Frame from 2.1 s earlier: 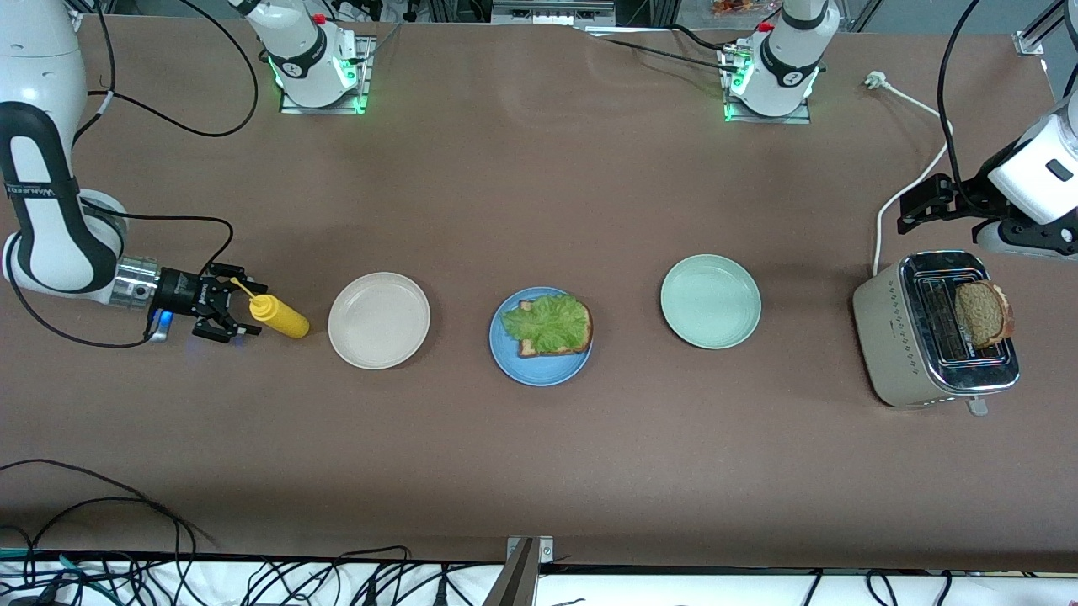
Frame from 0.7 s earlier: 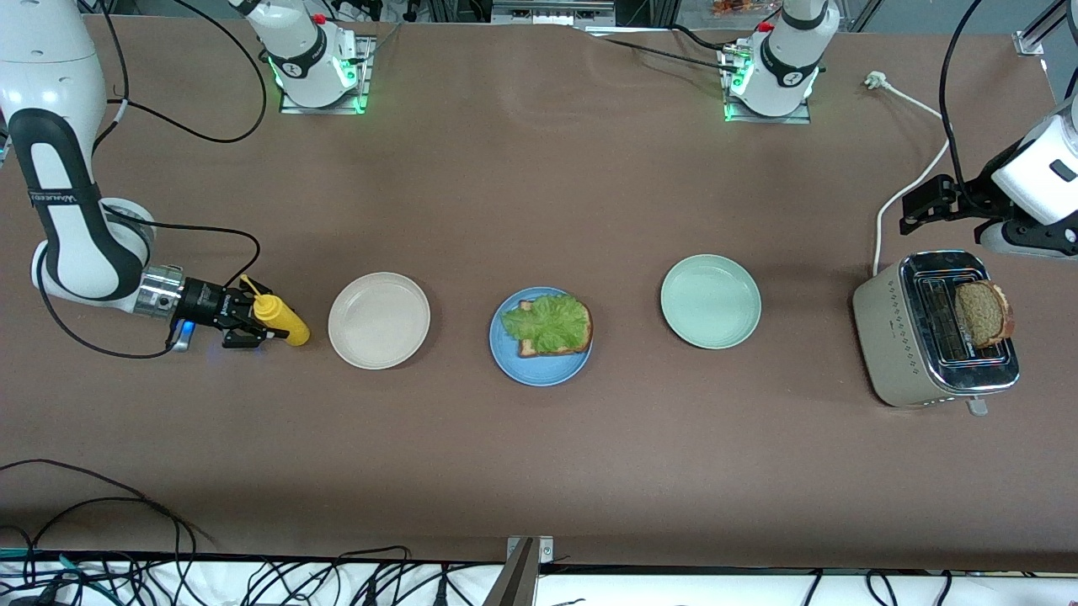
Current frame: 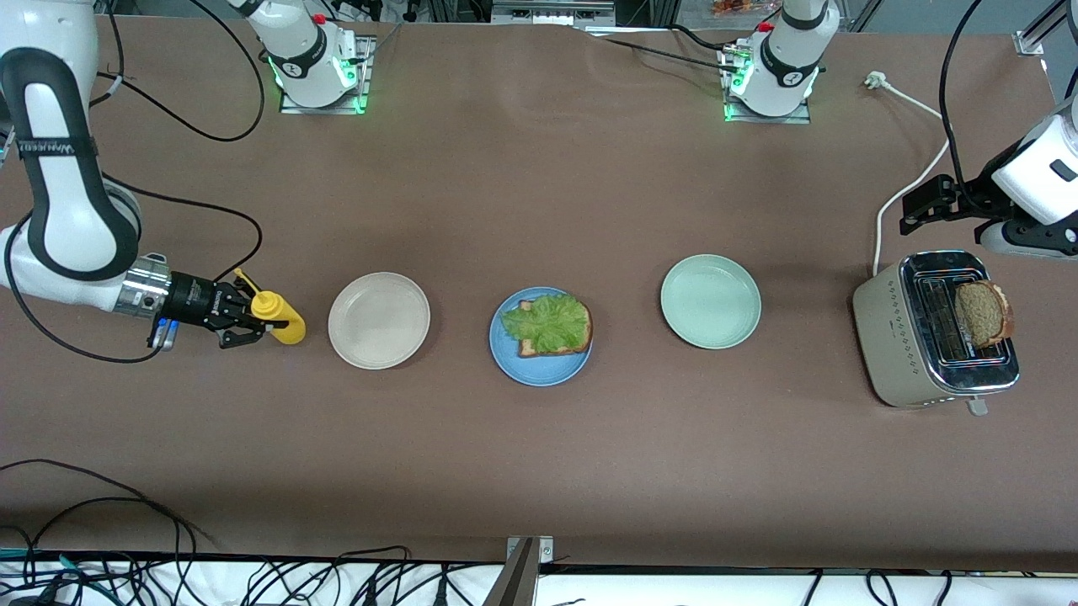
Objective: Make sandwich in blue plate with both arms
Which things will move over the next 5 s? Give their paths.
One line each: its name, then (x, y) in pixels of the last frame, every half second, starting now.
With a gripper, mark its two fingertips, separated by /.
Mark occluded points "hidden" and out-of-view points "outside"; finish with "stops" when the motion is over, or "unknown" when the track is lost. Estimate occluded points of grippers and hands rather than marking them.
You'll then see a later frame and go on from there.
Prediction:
yellow mustard bottle: (278, 315) (311, 302) (345, 292) (381, 282) (406, 294) (452, 311) (478, 314) (476, 319) (453, 334) (420, 344) (373, 352)
robot's right gripper: (289, 320)/(288, 326) (320, 308)/(319, 313) (339, 303)/(337, 307) (374, 280)/(372, 284) (398, 291)/(397, 296) (448, 321)/(447, 325) (489, 310)/(488, 313) (469, 326)/(469, 330) (450, 337)/(449, 341) (412, 349)/(411, 353) (359, 358)/(358, 363)

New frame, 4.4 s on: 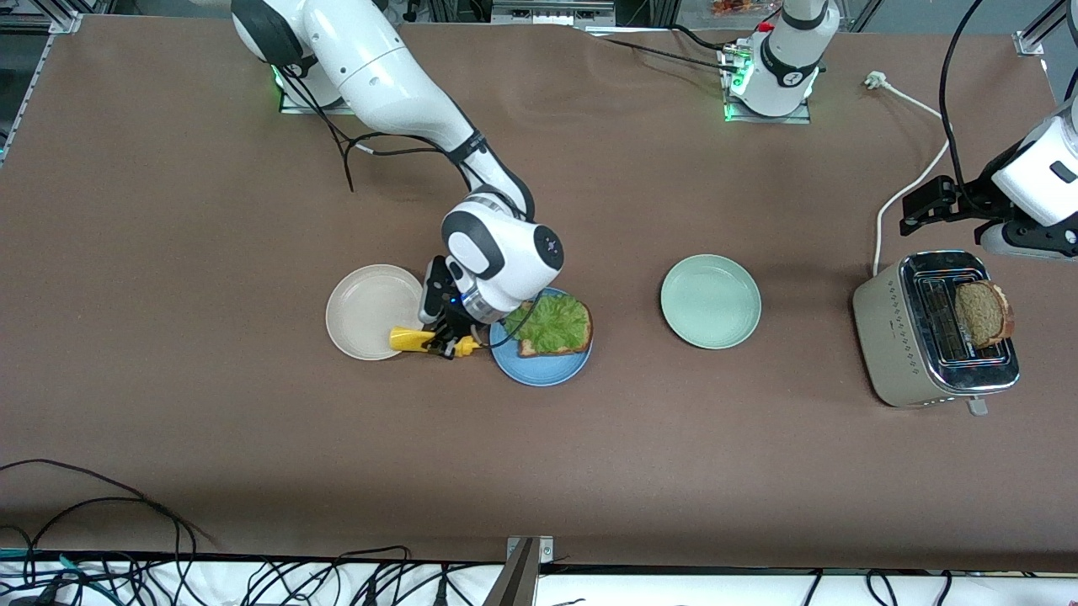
yellow mustard bottle: (431, 342) (384, 350) (337, 359) (291, 366) (279, 338) (266, 309) (271, 301) (276, 304) (276, 305) (290, 306) (294, 305)
robot's left gripper: (904, 228)/(973, 237) (905, 228)/(973, 237) (905, 229)/(973, 237) (921, 262)/(986, 266) (942, 301)/(1003, 302) (969, 315)/(1029, 318) (982, 315)/(1037, 319) (977, 319)/(1015, 321) (988, 320)/(996, 321) (994, 326)/(1001, 326) (1034, 323)/(1040, 324)
robot's right gripper: (425, 346)/(424, 350) (375, 358)/(374, 362) (298, 366)/(297, 371) (283, 373)/(282, 378) (255, 339)/(255, 344) (271, 308)/(271, 313) (281, 300)/(281, 304) (282, 306)/(282, 310) (285, 307)/(284, 311) (301, 308)/(300, 312) (304, 308)/(303, 313)

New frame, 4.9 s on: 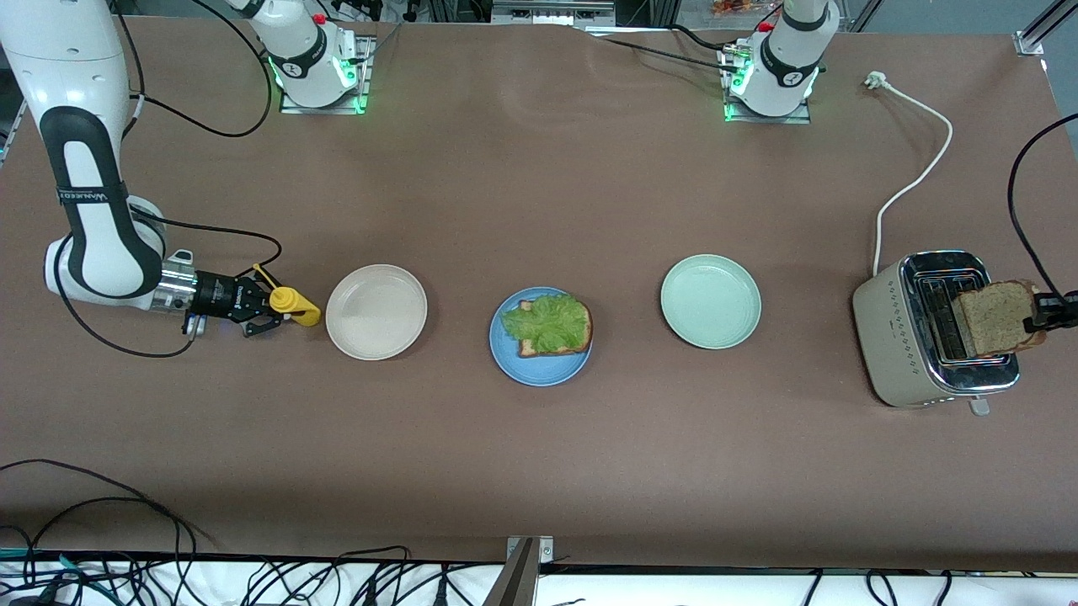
slice of brown bread: (997, 318) (952, 305) (907, 291) (834, 280) (720, 272) (630, 282) (577, 284) (545, 298) (541, 310) stops
robot's left gripper: (1028, 326)/(1034, 326) (1070, 300)/(1076, 300) (995, 282)/(1001, 283) (844, 268)/(850, 270) (731, 268)/(736, 270) (638, 286)/(643, 287) (587, 291)/(592, 292) (556, 305)/(559, 305) (553, 315)/(557, 315) (563, 327)/(584, 330) (572, 334)/(617, 346)
robot's right gripper: (304, 308)/(303, 313) (301, 305)/(298, 324) (293, 296)/(285, 339) (258, 299)/(245, 343) (212, 282)/(209, 325) (166, 273)/(168, 316) (104, 232)/(108, 275) (75, 213)/(98, 251) (95, 176)/(139, 210) (64, 161)/(123, 180) (66, 167)/(128, 181)

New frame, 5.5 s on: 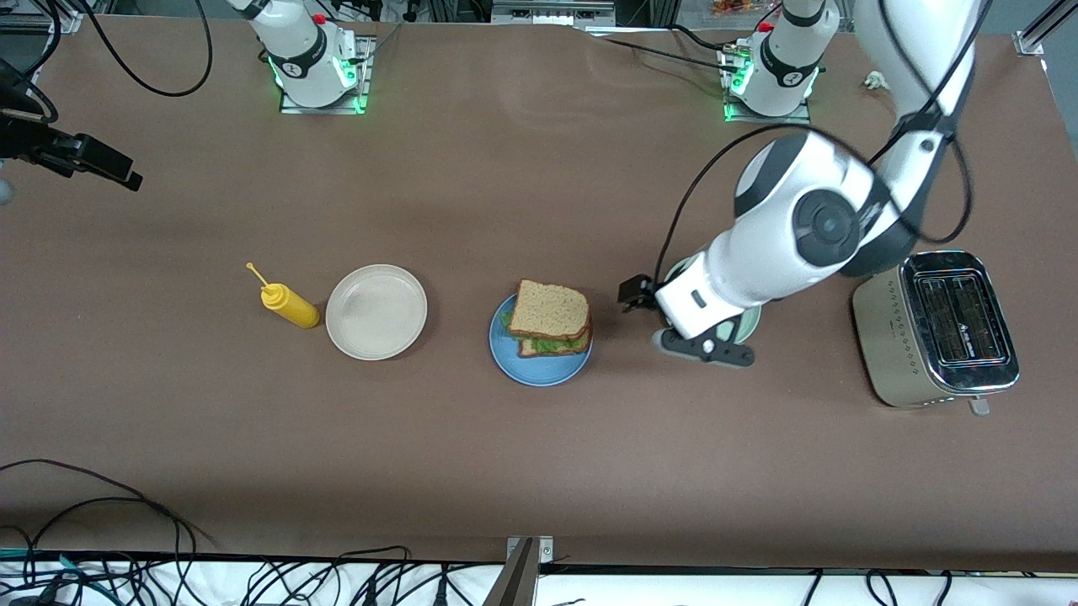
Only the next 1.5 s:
robot's left gripper: (626, 305)/(678, 318) (739, 259)/(801, 264) (866, 217)/(936, 225) (881, 176)/(952, 184)

